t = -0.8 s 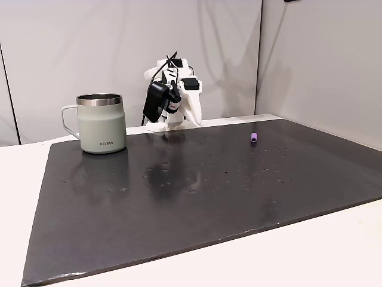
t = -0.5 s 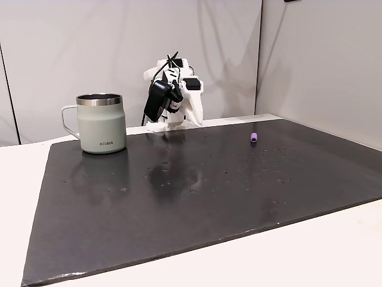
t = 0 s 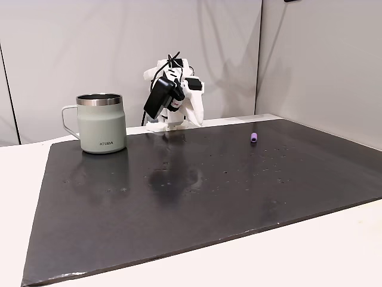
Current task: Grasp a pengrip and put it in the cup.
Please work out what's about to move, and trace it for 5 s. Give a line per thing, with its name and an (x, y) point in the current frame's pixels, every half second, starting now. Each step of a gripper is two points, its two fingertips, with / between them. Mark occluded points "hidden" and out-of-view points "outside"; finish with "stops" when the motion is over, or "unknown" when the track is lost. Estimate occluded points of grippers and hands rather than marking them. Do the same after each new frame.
purple pen grip: (254, 138) (254, 138) (254, 138) (254, 138) (254, 138) (254, 138) (250, 137) (230, 116) (185, 89) (127, 70) (94, 74)
white robot gripper: (199, 126)/(202, 125) (213, 132)/(215, 131) (226, 139)/(228, 137) (235, 141)/(241, 139) (241, 140)/(252, 140) (246, 140)/(264, 140) (247, 140)/(254, 138) (227, 117)/(234, 117) (182, 90)/(186, 90) (127, 71)/(126, 71) (95, 75)/(93, 75)

